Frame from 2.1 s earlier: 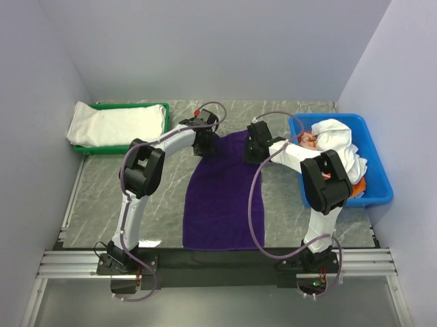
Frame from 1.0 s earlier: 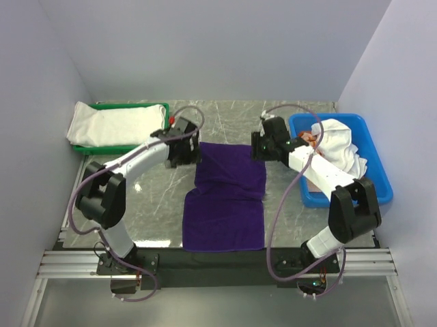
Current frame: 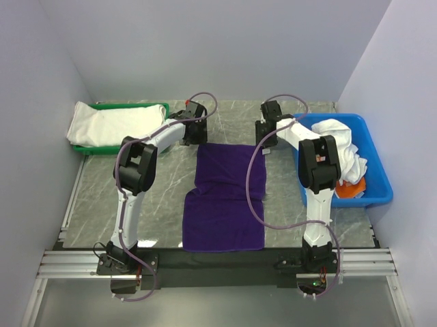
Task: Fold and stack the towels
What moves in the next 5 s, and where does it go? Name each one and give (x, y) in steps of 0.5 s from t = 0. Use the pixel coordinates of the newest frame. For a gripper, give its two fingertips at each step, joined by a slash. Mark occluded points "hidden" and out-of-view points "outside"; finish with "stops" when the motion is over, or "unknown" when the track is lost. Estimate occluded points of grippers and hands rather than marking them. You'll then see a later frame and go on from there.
purple towel: (226, 199) (226, 199) (226, 199) (226, 199) (226, 199) (225, 195) (226, 176) (227, 156) (227, 163) (227, 172) (228, 180)
robot's left gripper: (190, 145)/(204, 144) (191, 145)/(205, 144) (195, 143)/(204, 143) (197, 143)/(206, 143) (203, 144)/(204, 144) (197, 143)/(197, 143) (192, 108)/(192, 108) (189, 88)/(189, 88) (189, 100)/(189, 100) (188, 114)/(188, 114) (188, 148)/(188, 148)
robot's right gripper: (258, 146)/(265, 146) (260, 150)/(261, 150) (260, 151)/(260, 151) (260, 151)/(260, 151) (259, 152)/(259, 152) (259, 148)/(259, 148) (259, 98)/(259, 98) (259, 89)/(259, 89) (259, 98)/(259, 98) (262, 111)/(262, 111) (263, 150)/(263, 150)

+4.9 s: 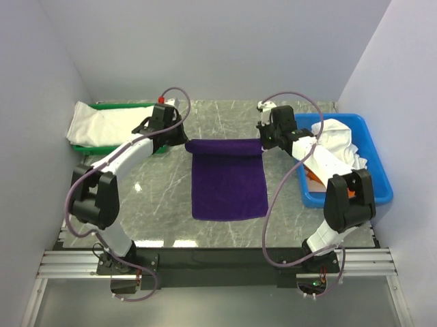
robot's left gripper: (187, 140)/(187, 140) (190, 163)/(190, 163) (188, 164)/(188, 164) (188, 193)/(188, 193) (190, 191)/(190, 191) (185, 166)/(185, 166) (185, 161)/(185, 161) (185, 179)/(185, 179) (185, 186)/(185, 186) (174, 178)/(192, 173) (157, 171)/(179, 166)
robot's right gripper: (261, 142)/(261, 142) (265, 157)/(265, 157) (266, 168)/(266, 168) (263, 190)/(263, 190) (260, 192)/(260, 192) (257, 175)/(257, 175) (263, 165)/(263, 165) (261, 182)/(261, 182) (259, 189)/(259, 189) (252, 181)/(264, 180) (245, 186)/(257, 182)

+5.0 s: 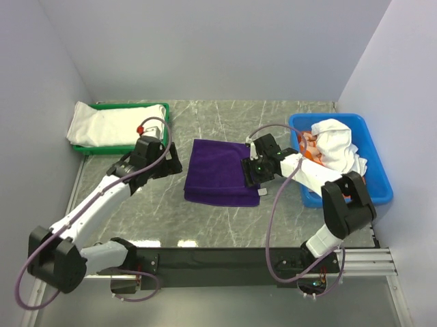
purple towel: (223, 173) (223, 173) (223, 173) (223, 173) (223, 173) (223, 175) (225, 182) (227, 187) stops
robot's left gripper: (158, 171)/(181, 166) (146, 175)/(169, 170) (145, 174)/(168, 170) (144, 173)/(167, 168) (144, 172)/(167, 168) (143, 171)/(166, 167) (144, 172)/(167, 167) (168, 183)/(187, 179) (195, 188)/(203, 186) (196, 208)/(196, 208) (193, 212)/(193, 212)
robot's right gripper: (245, 186)/(257, 182) (246, 195)/(251, 192) (245, 203)/(249, 201) (227, 185)/(237, 177) (224, 194)/(232, 186) (223, 202)/(230, 194) (226, 218)/(232, 209) (230, 229)/(237, 224) (232, 214)/(238, 211) (238, 219)/(245, 218) (241, 219)/(247, 218)

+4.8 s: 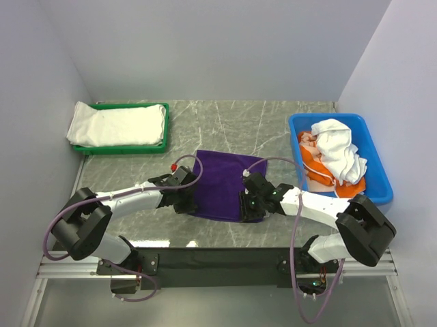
purple towel: (227, 187) (227, 187) (226, 187) (219, 177) (217, 175) (215, 173) (220, 165) (224, 162) stops
robot's left gripper: (195, 211)/(195, 211) (190, 199)/(199, 196) (200, 165)/(204, 163) (192, 156)/(195, 154) (191, 150)/(198, 146) (166, 137)/(187, 128) (150, 162)/(173, 156) (166, 179)/(181, 172) (182, 188)/(189, 184) (185, 186)/(191, 184) (185, 186)/(192, 184)
robot's right gripper: (239, 220)/(245, 219) (253, 190)/(260, 191) (260, 165)/(263, 166) (256, 152)/(258, 154) (256, 138)/(259, 139) (250, 158)/(252, 158) (250, 148)/(251, 148) (254, 145)/(262, 148) (257, 175)/(263, 179) (257, 180)/(263, 184) (257, 180)/(262, 183)

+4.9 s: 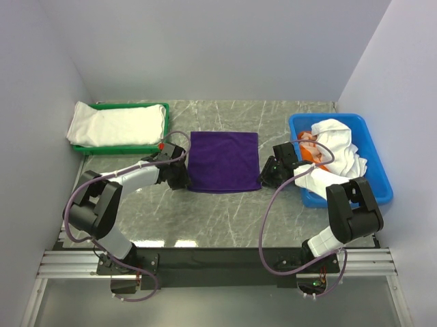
robot's left gripper: (185, 186)/(191, 184) (186, 186)/(192, 183) (186, 185)/(192, 183) (186, 185)/(191, 183) (188, 184)/(190, 183) (189, 184)/(189, 184) (186, 178)/(186, 178) (184, 187)/(184, 187) (186, 192)/(186, 192) (180, 194)/(191, 189) (199, 176)/(205, 174)
robot's right gripper: (257, 180)/(262, 183) (255, 182)/(260, 185) (256, 182)/(259, 183) (258, 182)/(258, 182) (258, 181)/(258, 181) (257, 182)/(257, 182) (259, 181)/(259, 181) (260, 185)/(260, 185) (262, 191)/(262, 191) (261, 184)/(267, 186) (247, 150)/(250, 152)

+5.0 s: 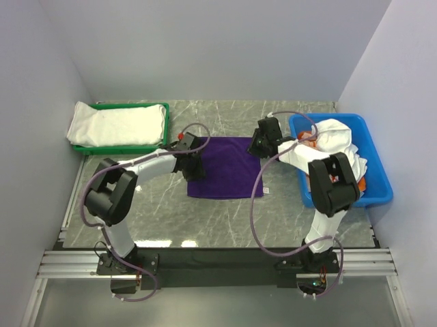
purple towel: (225, 168) (223, 176) (222, 183) stops
robot's left gripper: (199, 179)/(205, 178) (192, 198)/(198, 196) (185, 180)/(205, 176) (173, 159)/(194, 160) (173, 161)/(194, 162) (173, 161)/(194, 162) (178, 157)/(196, 158) (187, 144)/(193, 146) (189, 147)/(195, 149) (188, 151)/(195, 154) (188, 150)/(194, 152)
robot's right gripper: (247, 151)/(250, 152) (249, 161)/(252, 163) (254, 157)/(260, 158) (252, 151)/(257, 148) (253, 152)/(259, 147) (253, 153)/(257, 151) stops

